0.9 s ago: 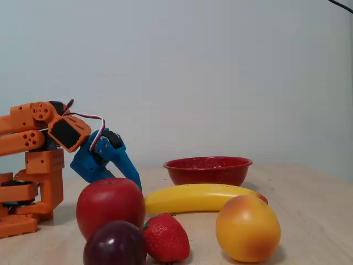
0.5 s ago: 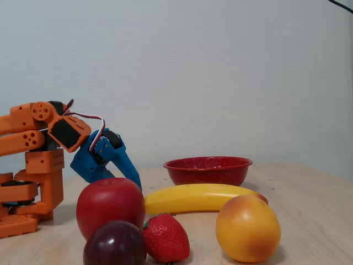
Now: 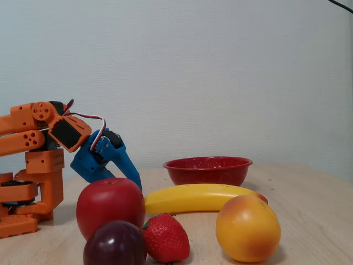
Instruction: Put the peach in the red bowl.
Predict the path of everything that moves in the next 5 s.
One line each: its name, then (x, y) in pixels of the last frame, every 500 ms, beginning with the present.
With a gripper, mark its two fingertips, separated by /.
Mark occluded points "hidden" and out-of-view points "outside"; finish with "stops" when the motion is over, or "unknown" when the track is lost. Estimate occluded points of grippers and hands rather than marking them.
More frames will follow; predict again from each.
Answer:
blue gripper: (137, 202)/(141, 198) (140, 188)/(145, 183) (154, 188)/(182, 177) (171, 192)/(226, 172) (187, 196)/(271, 168) (206, 234)/(293, 200) (215, 235)/(300, 197) (214, 243)/(299, 207) (213, 252)/(298, 216) (213, 258)/(296, 225) (218, 258)/(290, 230)

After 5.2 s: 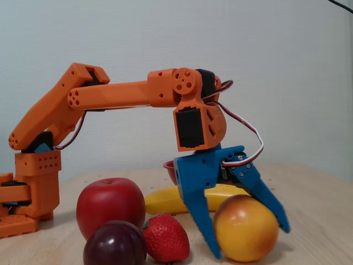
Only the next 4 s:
yellow-orange peach: (246, 228) (230, 144) (207, 84) (214, 147) (210, 169) (196, 172) stops
blue gripper: (220, 258)/(288, 232) (209, 168)/(266, 147) (200, 105)/(229, 78) (195, 131)/(224, 109) (191, 127)/(217, 109) (172, 113)/(186, 105) (149, 126)/(154, 121) (143, 158)/(148, 153) (137, 189)/(142, 185)

